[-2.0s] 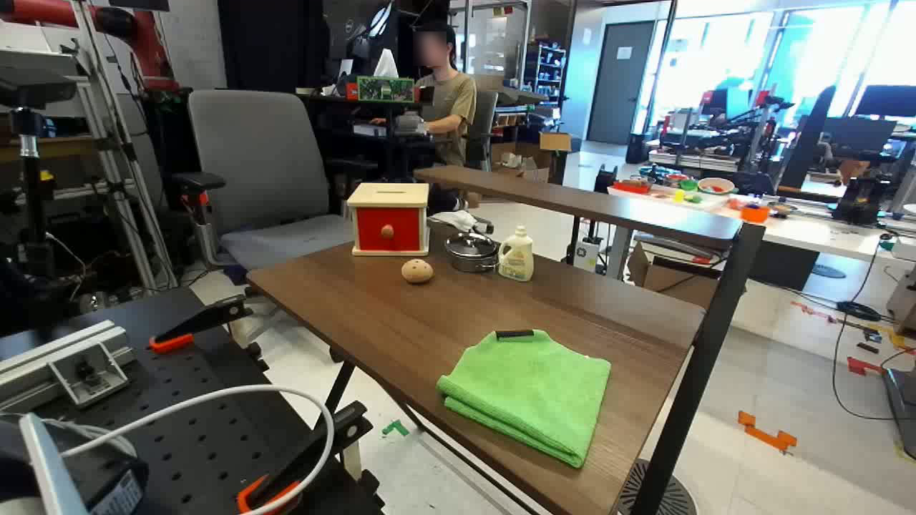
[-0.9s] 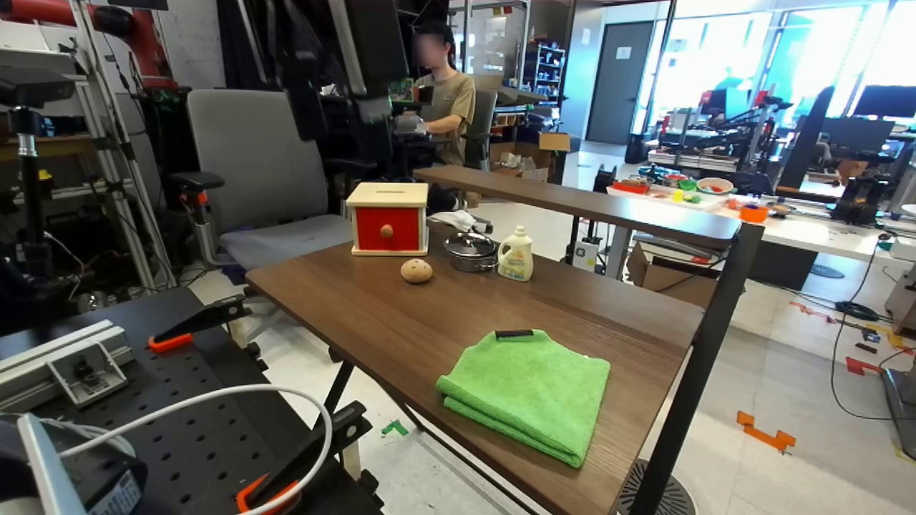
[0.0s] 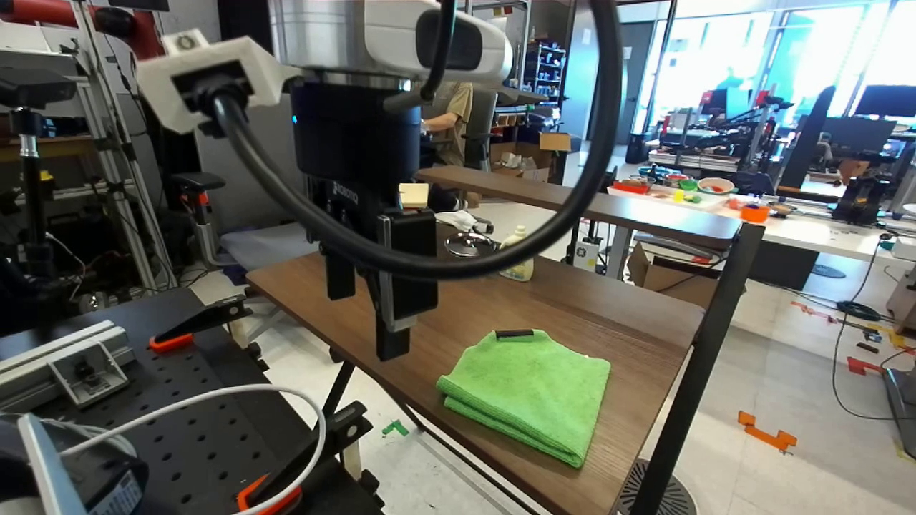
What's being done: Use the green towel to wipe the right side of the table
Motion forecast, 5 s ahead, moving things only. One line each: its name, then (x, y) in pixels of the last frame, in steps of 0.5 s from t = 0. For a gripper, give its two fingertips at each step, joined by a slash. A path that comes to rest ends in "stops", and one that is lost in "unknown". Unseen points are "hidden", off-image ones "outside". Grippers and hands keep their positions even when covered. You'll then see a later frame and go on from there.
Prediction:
green towel: (527, 392) (527, 392) (527, 392) (527, 392) (527, 392) (527, 392) (527, 392) (536, 396) (567, 380) (584, 362) (591, 349)
gripper: (390, 354)/(342, 300) (424, 354)/(380, 299) (527, 381)/(463, 332) (597, 361)/(521, 327) (563, 349)/(501, 312) (556, 380)/(495, 339) (555, 394)/(492, 351) (560, 423)/(493, 377) (595, 403)/(528, 365) (617, 379)/(552, 345) (627, 340)/(568, 313)

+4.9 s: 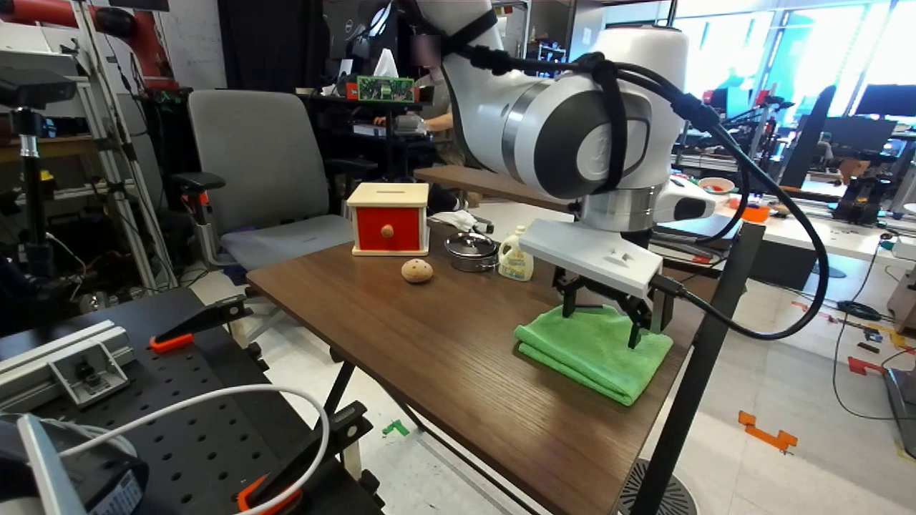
green towel: (595, 349) (577, 350) (560, 351) (537, 366) stops
gripper: (630, 347)/(569, 319) (615, 342)/(558, 316) (592, 351)/(535, 322) (564, 371)/(506, 335) (603, 363)/(544, 327) (632, 359)/(577, 324) (645, 333)/(585, 299) (566, 332)/(506, 298) (510, 380)/(453, 338) (511, 399)/(454, 353) (530, 397)/(472, 352)

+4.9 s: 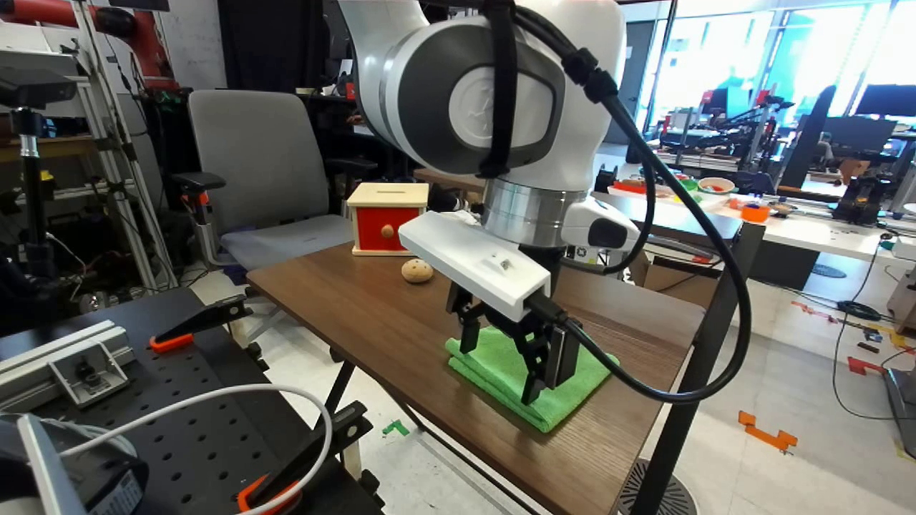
green towel: (532, 369) (532, 369) (540, 366) (564, 358) (594, 346) (610, 331) (580, 325) (540, 339) (522, 356) (560, 343) (596, 330)
gripper: (524, 400)/(467, 354) (546, 397)/(484, 354) (558, 402)/(497, 364) (582, 392)/(521, 356) (613, 383)/(552, 349) (632, 362)/(573, 333) (604, 364)/(549, 335) (554, 382)/(497, 350) (537, 402)/(478, 365) (580, 392)/(523, 357) (609, 374)/(554, 343)

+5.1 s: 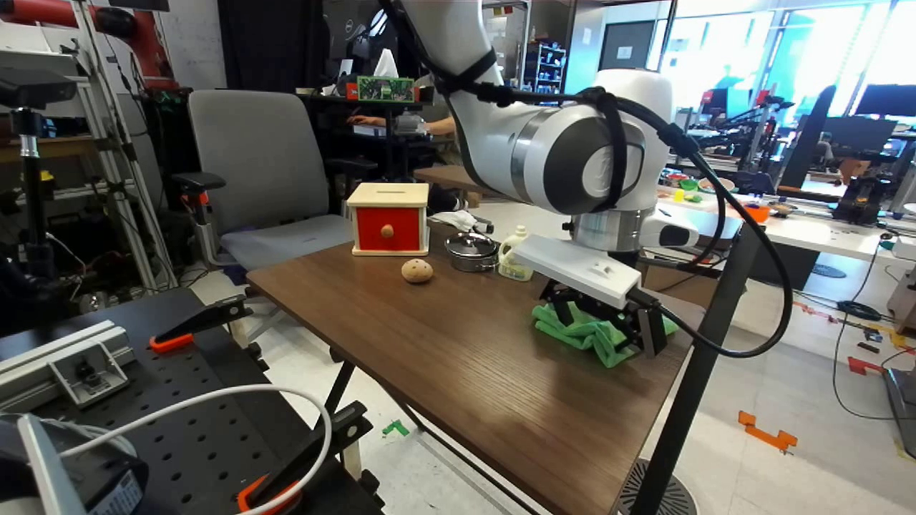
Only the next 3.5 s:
green towel: (603, 326) (556, 307) (498, 300) (449, 308) (424, 326) (448, 354) (493, 367) (519, 353)
gripper: (616, 368)/(561, 338) (586, 350)/(533, 326) (517, 335)/(466, 317) (470, 340)/(416, 324) (449, 352)/(390, 335) (480, 388)/(414, 365) (539, 399)/(468, 372) (547, 353)/(484, 333)

